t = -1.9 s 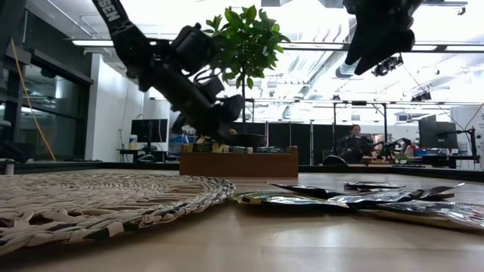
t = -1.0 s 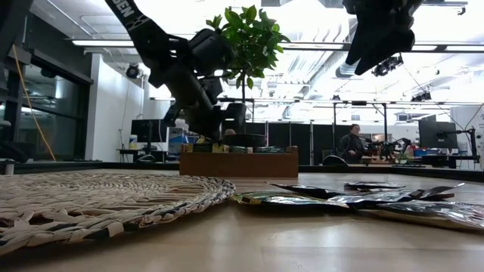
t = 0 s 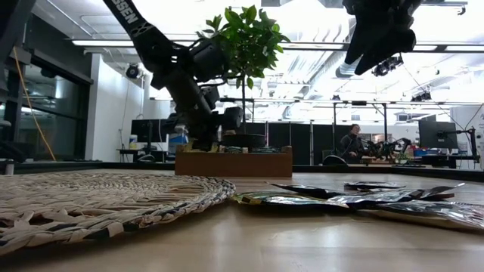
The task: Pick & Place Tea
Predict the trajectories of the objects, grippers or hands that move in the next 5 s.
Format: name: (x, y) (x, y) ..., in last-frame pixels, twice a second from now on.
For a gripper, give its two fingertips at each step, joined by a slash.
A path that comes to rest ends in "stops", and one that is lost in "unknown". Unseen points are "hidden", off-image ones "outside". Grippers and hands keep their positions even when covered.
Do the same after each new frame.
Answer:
robot's left gripper: (218, 143)/(218, 143) (220, 130)/(220, 130) (211, 131)/(211, 131) (198, 150)/(198, 150) (201, 139)/(201, 139) (203, 115)/(203, 115) (200, 130)/(200, 130) (197, 146)/(197, 146) (201, 142)/(201, 142) (214, 117)/(214, 117) (231, 123)/(231, 123)
robot's right gripper: (349, 64)/(357, 74) (348, 64)/(357, 74) (347, 64)/(356, 74) (347, 64)/(357, 74) (347, 64)/(357, 74) (347, 64)/(356, 74) (346, 66)/(355, 75) (351, 69)/(360, 77) (352, 69)/(361, 78) (359, 69)/(366, 79) (400, 97)/(402, 114)

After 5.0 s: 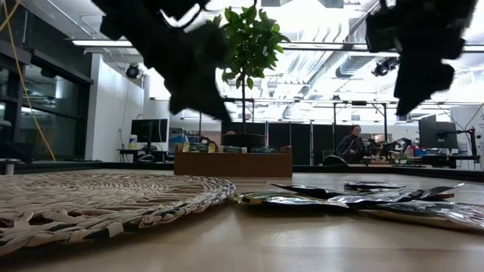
light brown tea packet: (393, 194) (393, 194) (393, 194) (393, 194) (393, 194) (392, 194) (390, 194) (388, 194) (386, 193) (383, 193) (381, 193)
robot's left gripper: (231, 123)/(231, 123) (256, 94)/(256, 94) (304, 113)/(304, 113) (325, 131)/(325, 131) (345, 150)/(345, 150) (346, 154)/(349, 149) (346, 155)/(349, 150) (345, 163)/(349, 158) (341, 167)/(345, 163) (336, 173)/(340, 168) (336, 186)/(342, 182)
robot's right gripper: (400, 97)/(402, 114) (433, 131)/(425, 151) (453, 185)/(434, 193) (453, 193)/(449, 194) (443, 194)/(443, 194) (428, 185)/(428, 185) (461, 180)/(461, 180) (449, 200)/(449, 200) (444, 224)/(444, 224) (439, 223)/(439, 223) (421, 219)/(421, 219)

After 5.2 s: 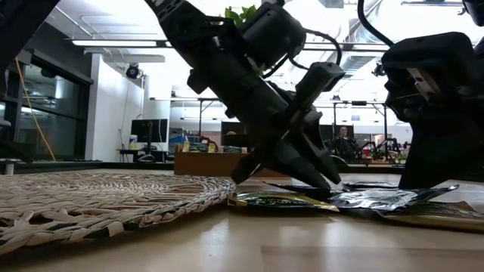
light brown tea packet: (380, 193) (380, 193) (380, 190) (382, 189) (377, 180) (332, 158) (285, 146) (245, 138) (230, 134) (230, 136) (231, 142)
black tea packet: (306, 191) (306, 191) (306, 191) (306, 191) (300, 190) (278, 187) stops
robot's left gripper: (327, 190)/(335, 183) (334, 207)/(355, 191) (341, 216)/(362, 201) (346, 208)/(346, 207) (345, 203)/(345, 203) (308, 156)/(308, 156) (267, 149)/(267, 149) (231, 126)/(231, 126) (214, 131)/(214, 131) (217, 129)/(217, 129) (215, 139)/(215, 139)
robot's right gripper: (420, 218)/(420, 218) (416, 216)/(416, 216) (410, 215)/(410, 215) (408, 212)/(408, 212) (384, 137)/(384, 137) (384, 110)/(384, 110) (382, 110)/(382, 110) (382, 112)/(382, 112) stops

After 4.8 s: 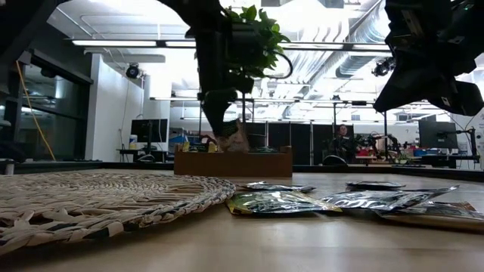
light brown tea packet: (231, 138) (231, 147) (232, 150) (233, 153) stops
robot's left gripper: (218, 133)/(218, 133) (218, 140)/(218, 141) (213, 132)/(216, 138) (220, 125)/(222, 126) (254, 117)/(254, 117) (325, 127)/(325, 127) (327, 120)/(327, 120) (342, 115)/(342, 115) (357, 139)/(357, 139) (364, 155)/(364, 155) (358, 176)/(358, 176)
robot's right gripper: (379, 111)/(379, 111) (378, 110)/(378, 111) (379, 111)/(379, 111) (377, 108)/(377, 108) (391, 120)/(391, 120) (411, 137)/(411, 137) (414, 153)/(414, 153) (407, 169)/(407, 169) (410, 166)/(410, 166) (412, 166)/(412, 166) (407, 163)/(408, 163)

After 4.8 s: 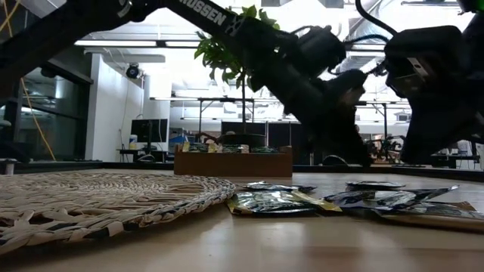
dark green tea packet: (374, 186) (364, 185) (357, 184) (359, 185) (361, 186) (373, 187) (374, 187) (376, 187) (379, 187) (384, 187) (394, 187)
robot's left gripper: (367, 164)/(367, 164) (350, 179)/(350, 179) (336, 186)/(336, 186) (337, 188)/(337, 188) (339, 189)/(339, 189) (366, 185)/(366, 185) (368, 180)/(368, 180) (365, 179)/(365, 179) (365, 177)/(365, 177) (346, 191)/(346, 191) (358, 198)/(358, 198)
robot's right gripper: (411, 165)/(411, 165) (401, 163)/(401, 163) (385, 167)/(385, 167) (387, 174)/(387, 174) (396, 189)/(396, 189) (386, 191)/(386, 191) (383, 174)/(383, 174) (407, 161)/(407, 161) (426, 200)/(426, 200) (443, 209)/(443, 209) (435, 205)/(435, 205)

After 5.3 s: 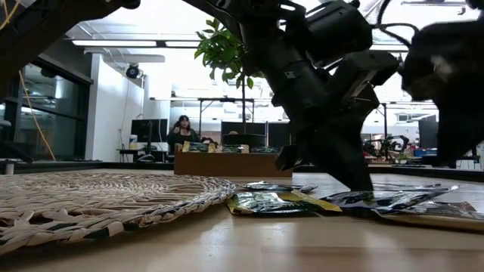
dark green tea packet: (401, 188) (411, 190) (403, 188) (395, 186) (389, 186) (383, 185) (383, 186) (385, 186) (386, 186) (380, 183) (377, 164)
robot's left gripper: (359, 198)/(359, 198) (394, 174)/(394, 174) (398, 168)/(398, 168) (369, 181)/(369, 181) (360, 183)/(360, 183) (358, 184)/(358, 184) (362, 185)/(362, 185) (362, 186)/(362, 186) (362, 186)/(362, 186) (347, 165)/(349, 164) (305, 132)/(306, 131)
robot's right gripper: (447, 167)/(447, 167) (465, 142)/(465, 142) outside outside (444, 187)/(473, 198) (409, 179)/(432, 189) (394, 170)/(411, 179) (401, 184)/(417, 191) (409, 187)/(409, 187) (416, 187)/(416, 187) (405, 157)/(405, 157)

